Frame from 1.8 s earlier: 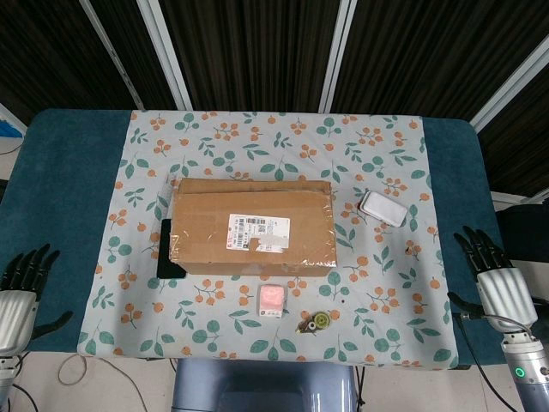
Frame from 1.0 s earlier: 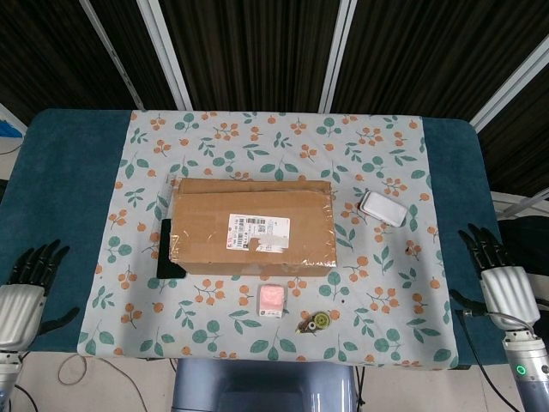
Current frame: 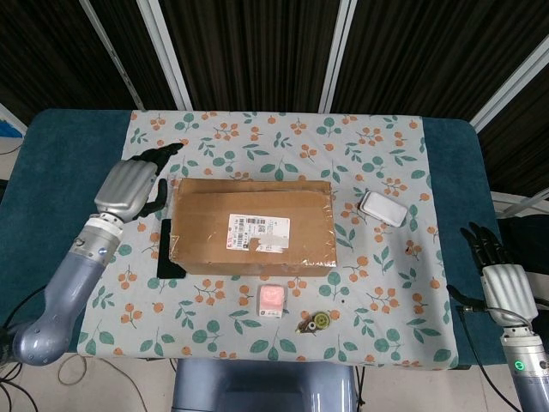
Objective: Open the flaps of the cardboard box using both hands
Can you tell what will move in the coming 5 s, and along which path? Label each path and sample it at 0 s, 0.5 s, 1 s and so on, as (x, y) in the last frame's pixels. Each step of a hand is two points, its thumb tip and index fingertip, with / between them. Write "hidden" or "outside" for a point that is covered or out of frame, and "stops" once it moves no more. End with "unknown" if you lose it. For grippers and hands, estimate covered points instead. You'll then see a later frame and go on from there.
cardboard box: (253, 227) (253, 227) (253, 227) (253, 227) (253, 227) (253, 227) (253, 233) (252, 239) stops
left robot hand: (163, 180)/(182, 145) (187, 188)/(206, 165) (201, 199)/(218, 182) (205, 202)/(221, 189) (206, 204)/(225, 191) (217, 230)/(242, 221) (227, 259)/(255, 255) (221, 262)/(244, 227) (180, 241)/(188, 173) (107, 267)/(88, 202) (79, 274)/(49, 210)
right robot hand: (448, 286)/(461, 229) (448, 285)/(461, 229) (448, 285)/(462, 228) (447, 285)/(461, 229) (446, 286)/(459, 229) (445, 286)/(458, 230) (445, 287)/(458, 231) (445, 287)/(458, 231) (445, 290)/(457, 231) (425, 280)/(435, 217) (363, 271)/(360, 206)

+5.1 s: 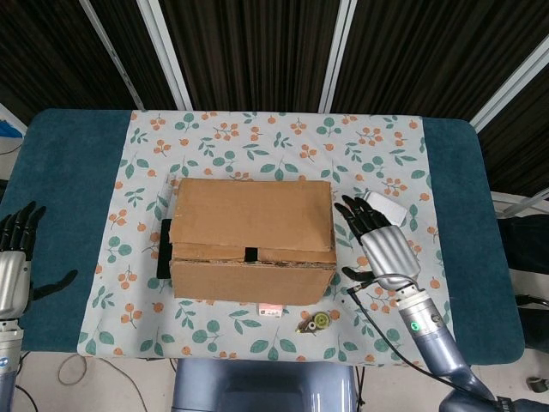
cardboard box: (252, 239) (252, 239) (252, 239) (252, 239) (252, 239) (252, 239) (252, 235) (252, 225) (252, 229) (252, 239) (252, 239)
left robot hand: (76, 272)/(45, 208) (76, 273)/(47, 210) (76, 270)/(45, 209) (75, 269)/(43, 207) (75, 267)/(41, 205) (75, 267)/(41, 205) (76, 266)/(42, 205) (76, 265)/(43, 205) (77, 265)/(44, 204) (81, 267)/(50, 206) (84, 271)/(58, 210)
right robot hand: (343, 270)/(335, 204) (310, 267)/(300, 204) (304, 253)/(295, 195) (305, 252)/(298, 196) (305, 245)/(292, 189) (297, 214)/(284, 153) (291, 175)/(280, 118) (290, 154)/(278, 94) (290, 145)/(277, 82) (314, 162)/(305, 99) (399, 217)/(408, 156)

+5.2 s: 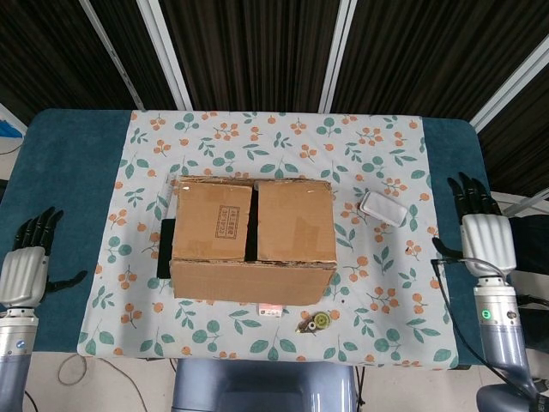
left robot hand: (86, 272)/(62, 211) (95, 265)/(80, 205) (136, 228)/(157, 189) (187, 231)/(220, 208) (209, 235)/(243, 222) (223, 240)/(253, 233) (230, 239)/(256, 234) (231, 240)/(256, 236) (233, 240)/(256, 237) (235, 240)/(259, 235) (236, 233)/(264, 225)
right robot hand: (433, 239)/(449, 179) (467, 263)/(484, 207) (465, 263)/(486, 208) (469, 261)/(494, 206) (470, 260)/(495, 206) (472, 258)/(497, 205) stops

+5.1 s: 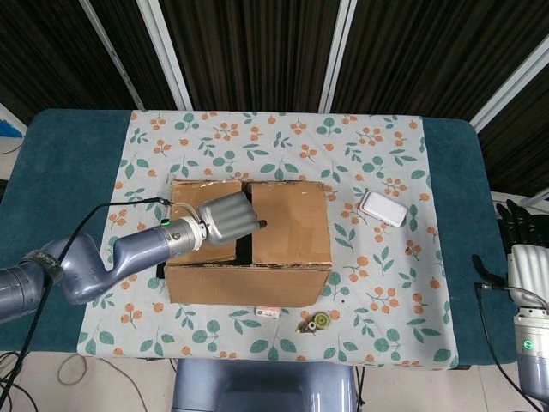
left robot hand: (237, 232)/(265, 223) (227, 230)/(259, 218) (214, 235)/(247, 222) (194, 238)/(227, 223) (171, 242)/(204, 225) (143, 247)/(175, 229) (107, 257)/(139, 236) (82, 267)/(112, 224) (63, 267)/(59, 204) (49, 267)/(19, 205) (49, 267)/(16, 207)
right robot hand: (474, 255)/(498, 204) (472, 254)/(495, 203) (472, 254)/(494, 203) (471, 254)/(493, 204) (469, 255)/(491, 205) (469, 255)/(490, 205) (467, 255)/(489, 205) (466, 255)/(488, 205) (445, 245)/(460, 191) (390, 234)/(384, 180) (320, 229)/(296, 200)

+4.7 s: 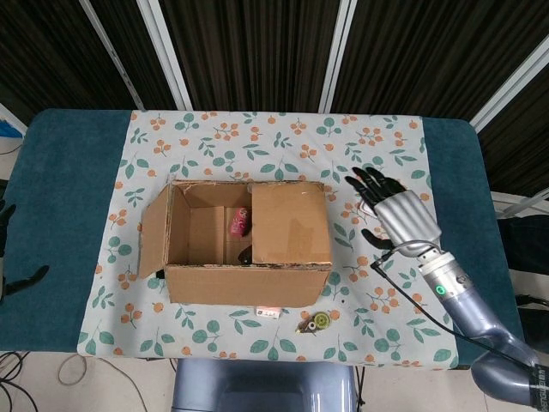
cardboard box: (241, 242) (241, 242) (241, 242) (241, 242) (244, 242) (250, 242) (257, 243) (259, 242) (262, 240) (266, 237) (276, 230)
small pink bottle: (238, 222) (238, 222) hidden (239, 222) (242, 222) (249, 220) (252, 223) (253, 223) (255, 222) (258, 220) (268, 214)
Pepsi bottle: (262, 246) (262, 246) (262, 246) (263, 246) (265, 246) (271, 247) (277, 248) (278, 247) (280, 245) (286, 242) (296, 235)
left robot hand: (47, 268)/(15, 206) (50, 267)/(17, 208) (54, 267)/(22, 209) (56, 268)/(24, 209) stops
right robot hand: (363, 231)/(346, 178) (292, 228)/(263, 215) (249, 245)/(220, 240) (256, 244)/(232, 239) (263, 236)/(243, 224) (269, 233)/(254, 214) (274, 228)/(264, 209) (279, 216)/(270, 197) (290, 203)/(281, 183) (304, 192)/(296, 171) (319, 181)/(312, 161)

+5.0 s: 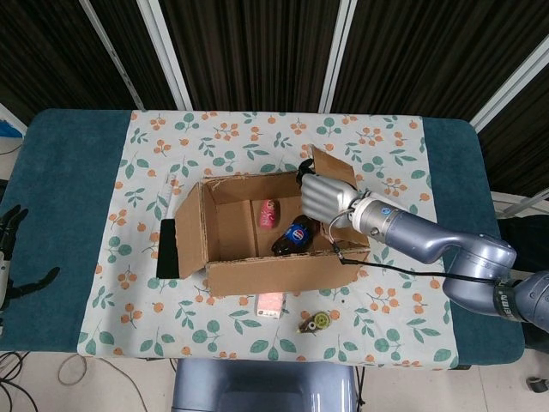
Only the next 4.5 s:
cardboard box: (276, 230) (278, 227) (280, 228) (280, 228) (280, 228) (283, 227) (289, 225) (293, 226) (288, 227) (286, 228)
left robot hand: (58, 269)/(27, 210) (58, 270)/(27, 210) (58, 270)/(28, 210) (59, 270)/(28, 211) (59, 270)/(29, 211) (61, 271)/(31, 213) (61, 271)/(33, 213) (60, 272)/(32, 214) (54, 278)/(27, 217) (51, 282)/(23, 220)
right robot hand: (319, 181)/(312, 161) (322, 179)/(315, 159) (332, 173)/(324, 154) (338, 171)/(331, 150) (348, 163)/(340, 143) (368, 156)/(361, 135) (395, 154)/(391, 134) (426, 169)/(425, 144) (447, 216)/(440, 164) (459, 244)/(449, 176)

